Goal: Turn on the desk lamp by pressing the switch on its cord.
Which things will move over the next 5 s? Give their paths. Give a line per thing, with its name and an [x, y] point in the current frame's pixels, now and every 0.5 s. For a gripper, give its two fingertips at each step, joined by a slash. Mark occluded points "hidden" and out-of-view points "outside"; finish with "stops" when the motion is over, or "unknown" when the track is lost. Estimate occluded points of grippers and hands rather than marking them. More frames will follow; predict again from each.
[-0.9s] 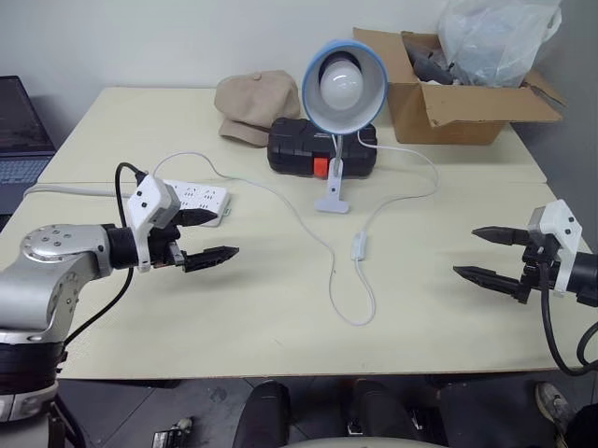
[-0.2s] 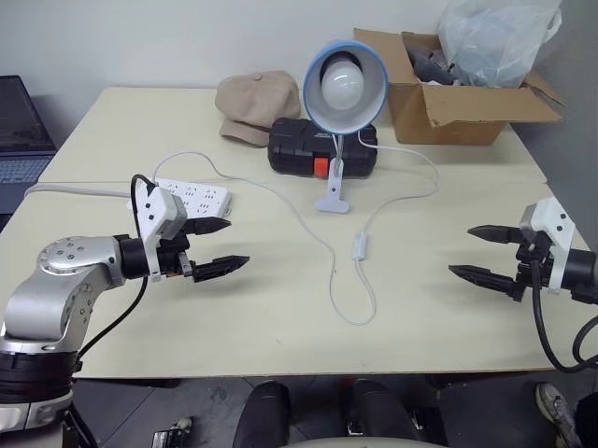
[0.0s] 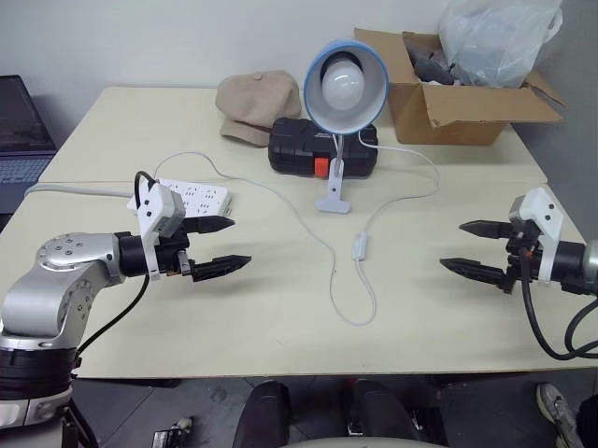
white inline cord switch: [359, 246] [359, 246] [359, 246] [353, 244] [352, 242] [350, 235] [348, 229] [343, 222] [337, 225] [331, 226] [331, 222]
left gripper: [235, 222]/[252, 258] [263, 234]/[272, 274] [279, 243]/[286, 285] [282, 241]/[289, 283] [283, 240]/[291, 281] [282, 224]/[293, 263] [281, 208]/[295, 245] [298, 198]/[310, 225] [317, 213]/[328, 231] [329, 222]/[339, 235] [338, 226]/[345, 231]
right gripper: [459, 226]/[439, 260] [404, 230]/[379, 235] [370, 235]/[348, 230] [361, 236]/[342, 231] [350, 233]/[336, 229] [346, 225]/[337, 221] [342, 216]/[338, 213] [338, 206]/[334, 202] [330, 207]/[326, 203] [323, 207]/[319, 203] [323, 203]/[319, 200]

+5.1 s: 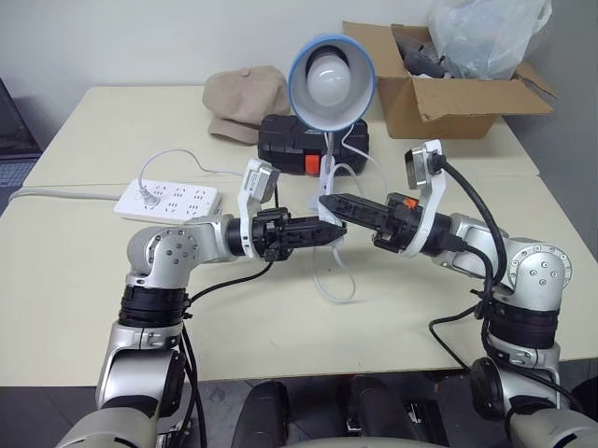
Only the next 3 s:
white inline cord switch: [331, 221] [330, 220] [331, 218] [347, 224] [356, 233] stops
left gripper: [340, 227]/[347, 231] [343, 229]/[347, 229] [335, 231]/[344, 237] [319, 240]/[325, 270] [307, 250]/[311, 293] [301, 234]/[309, 276] [275, 179]/[294, 217]
right gripper: [322, 203]/[319, 199] [322, 201]/[318, 197] [322, 199]/[319, 195] [340, 208]/[337, 204] [351, 220]/[347, 216] [361, 219]/[350, 217] [394, 207]/[366, 213]

